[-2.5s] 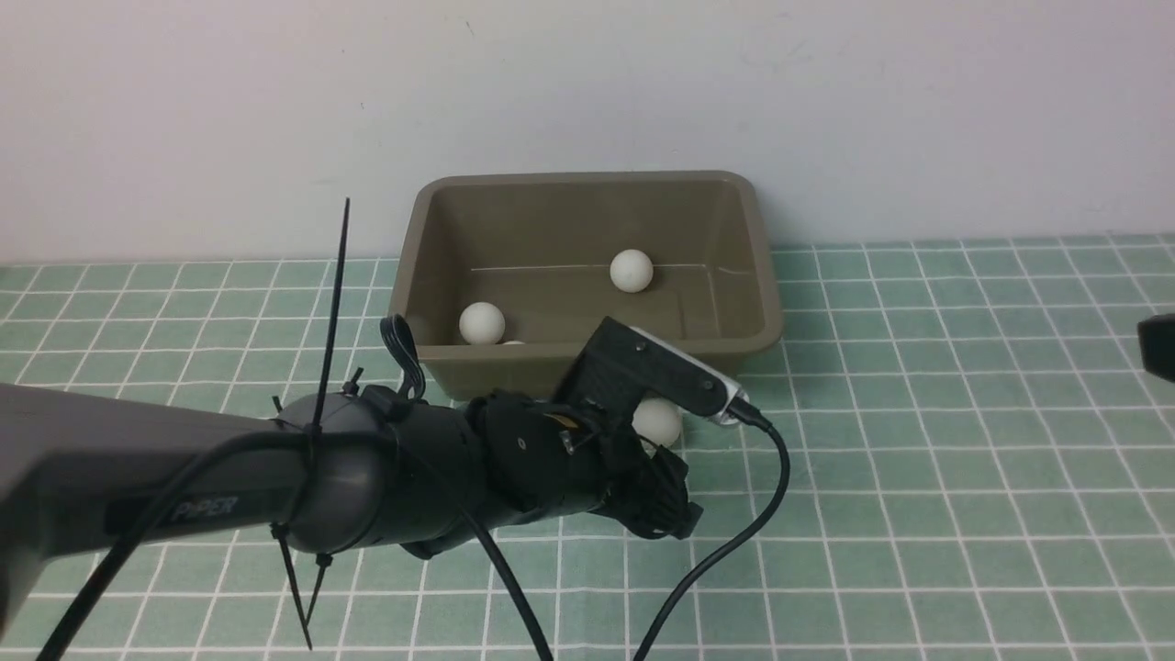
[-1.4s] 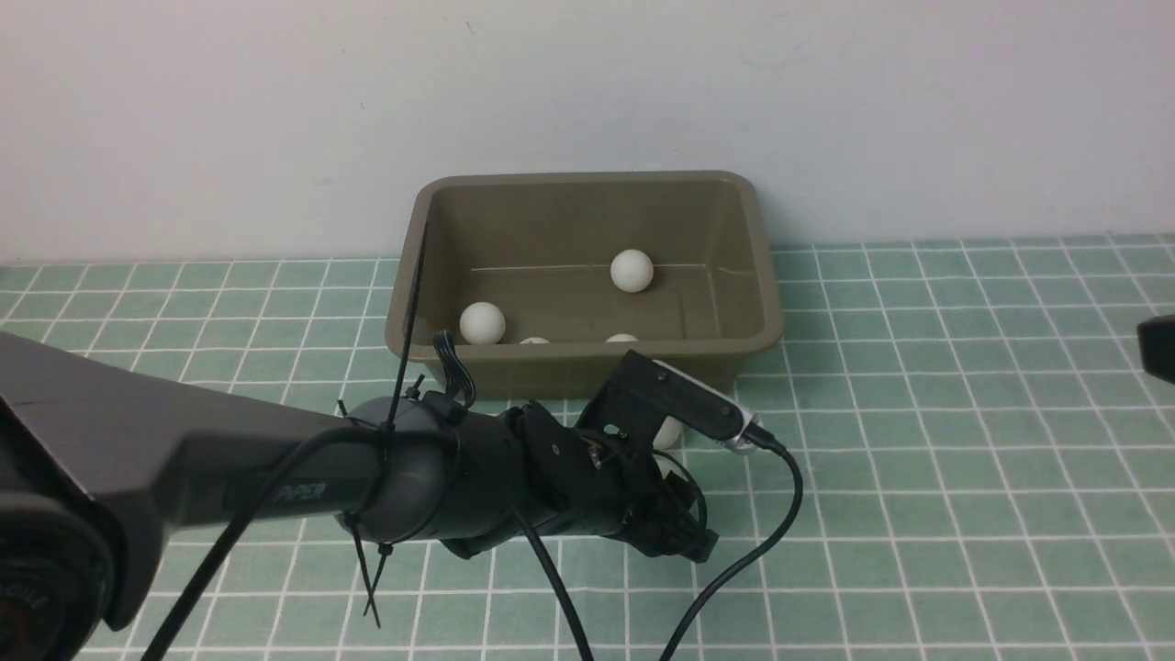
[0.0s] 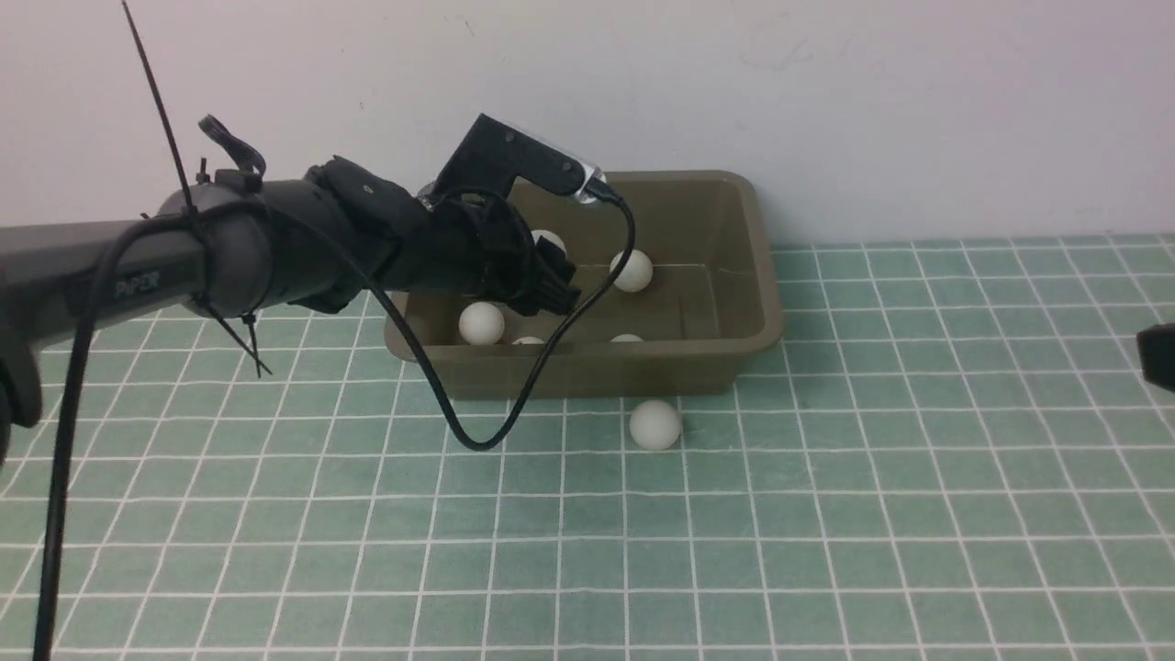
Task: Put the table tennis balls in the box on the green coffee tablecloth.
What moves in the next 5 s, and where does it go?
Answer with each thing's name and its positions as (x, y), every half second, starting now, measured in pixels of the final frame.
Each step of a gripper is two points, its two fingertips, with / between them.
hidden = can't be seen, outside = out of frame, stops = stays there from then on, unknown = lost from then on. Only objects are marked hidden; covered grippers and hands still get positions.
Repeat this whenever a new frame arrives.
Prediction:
white table tennis ball with logo: (545, 250) (602, 272) (660, 295) (693, 308) stops
robot's left gripper: (536, 255)/(576, 277) (563, 203)/(612, 230) (513, 327)/(541, 354) (273, 334)/(306, 355) (251, 328)/(284, 349) (233, 308)/(268, 330) stops
robot's right gripper: (1155, 347)/outside (1152, 305)/outside (1132, 266)/outside (1019, 284)/(1070, 260) (876, 329)/(919, 319) (690, 429)/(736, 412) (672, 438)/(742, 426) (658, 391)/(729, 377) (646, 416)/(714, 403) (630, 419)/(698, 411) (615, 421)/(682, 414)

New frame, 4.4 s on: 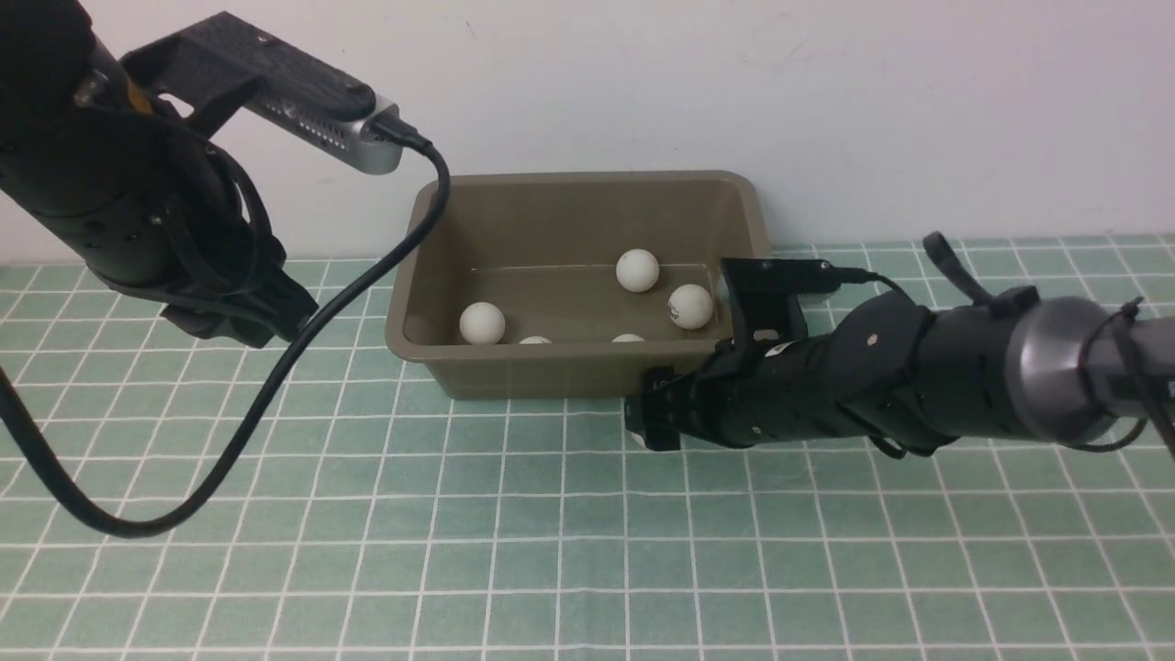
white table tennis ball: (654, 424) hidden hidden (659, 439) (672, 302) hidden (703, 338) (707, 329) stops
robot's left gripper: (231, 305)/(266, 327) (231, 305)/(266, 327) (231, 305)/(266, 327) (230, 306)/(266, 328) (230, 306)/(266, 328) (230, 306)/(265, 328) (230, 307)/(265, 329) (250, 291)/(285, 312) (279, 266)/(314, 285) (293, 263)/(328, 282) (311, 265)/(344, 284)
robot's right gripper: (637, 418)/(705, 410) (614, 420)/(681, 413) (628, 422)/(672, 417) (631, 425)/(671, 415) (661, 307)/(704, 287) (650, 296)/(687, 282) (637, 266)/(685, 243) outside outside (1127, 450)/outside (1107, 502)/(1172, 474)

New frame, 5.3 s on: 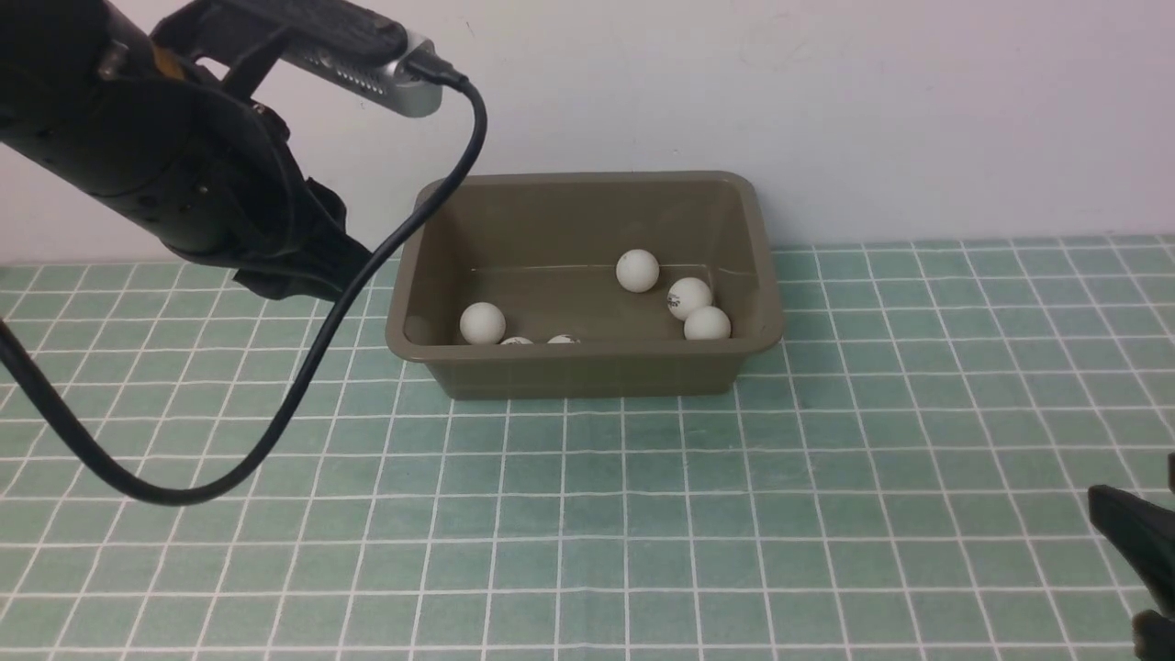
robot's left gripper: (314, 256)/(348, 274) (321, 256)/(355, 275) (330, 258)/(364, 276) (335, 261)/(369, 279) (333, 270)/(367, 287) (350, 265)/(385, 280) (365, 277)/(399, 291) (371, 205)/(406, 220) (128, 416)/(170, 416) (23, 574)/(77, 583) (54, 640)/(104, 649)
robot's right gripper: (1107, 502)/(1172, 474) outside outside outside outside outside stops

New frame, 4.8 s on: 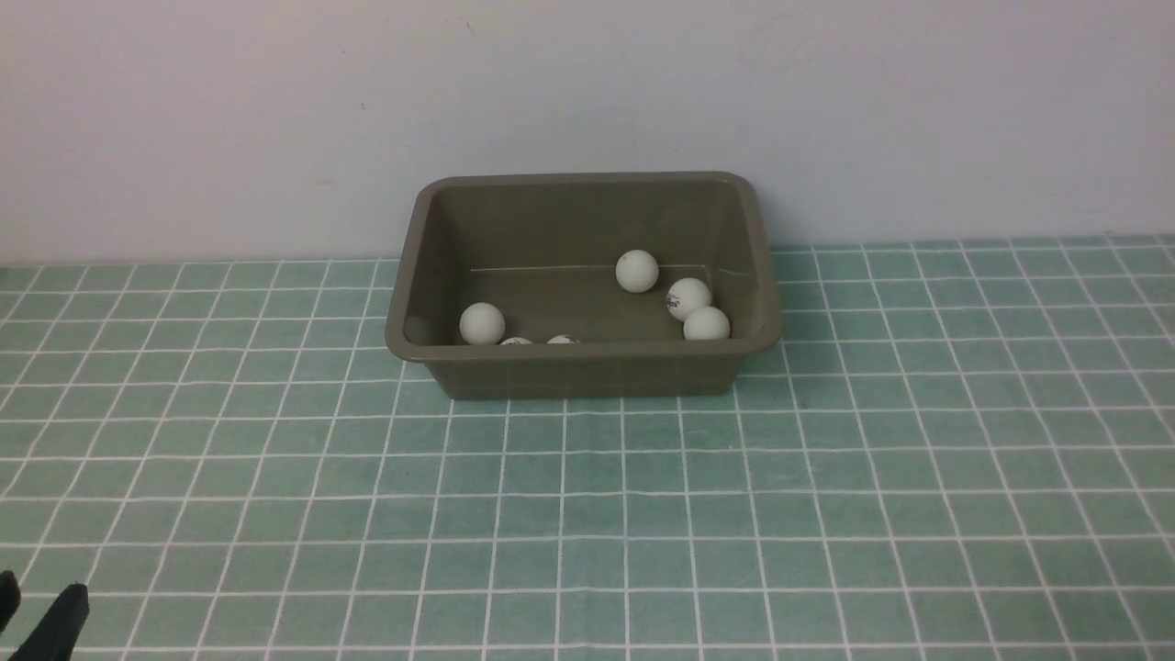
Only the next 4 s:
robot's left gripper: (44, 629)/(96, 639) outside outside stops

